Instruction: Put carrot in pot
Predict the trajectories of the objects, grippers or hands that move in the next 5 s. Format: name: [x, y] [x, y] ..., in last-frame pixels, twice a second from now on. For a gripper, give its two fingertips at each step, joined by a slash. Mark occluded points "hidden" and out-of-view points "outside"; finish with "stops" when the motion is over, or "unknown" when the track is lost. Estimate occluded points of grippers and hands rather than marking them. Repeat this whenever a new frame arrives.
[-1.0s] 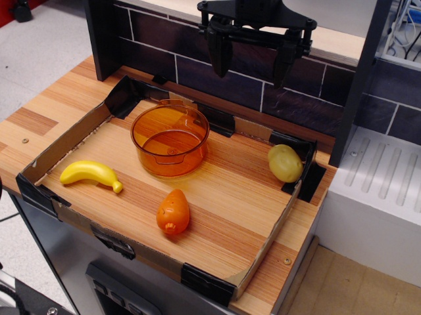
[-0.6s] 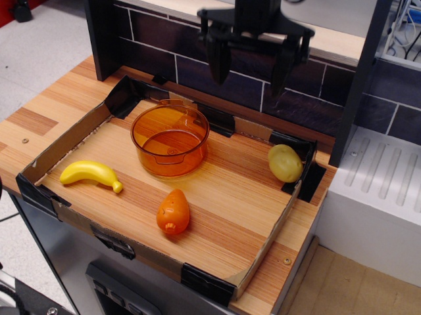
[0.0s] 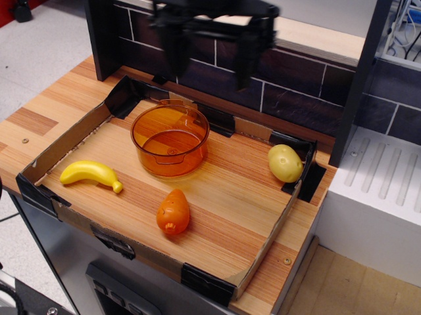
orange toy carrot: [173, 213] [173, 213] [173, 213] [173, 213] [173, 213] [172, 213] [177, 196] [192, 112] [178, 98] [171, 121] [164, 145]
black robot gripper: [179, 77]/[241, 90] [147, 151]/[211, 163] [151, 188]/[211, 195] [147, 201]/[205, 209] [143, 214]/[198, 223] [150, 222]/[194, 229] [155, 206]/[199, 211] [170, 125]/[215, 123] [157, 111]/[198, 110] [154, 112]/[203, 112] [151, 112]/[209, 113]

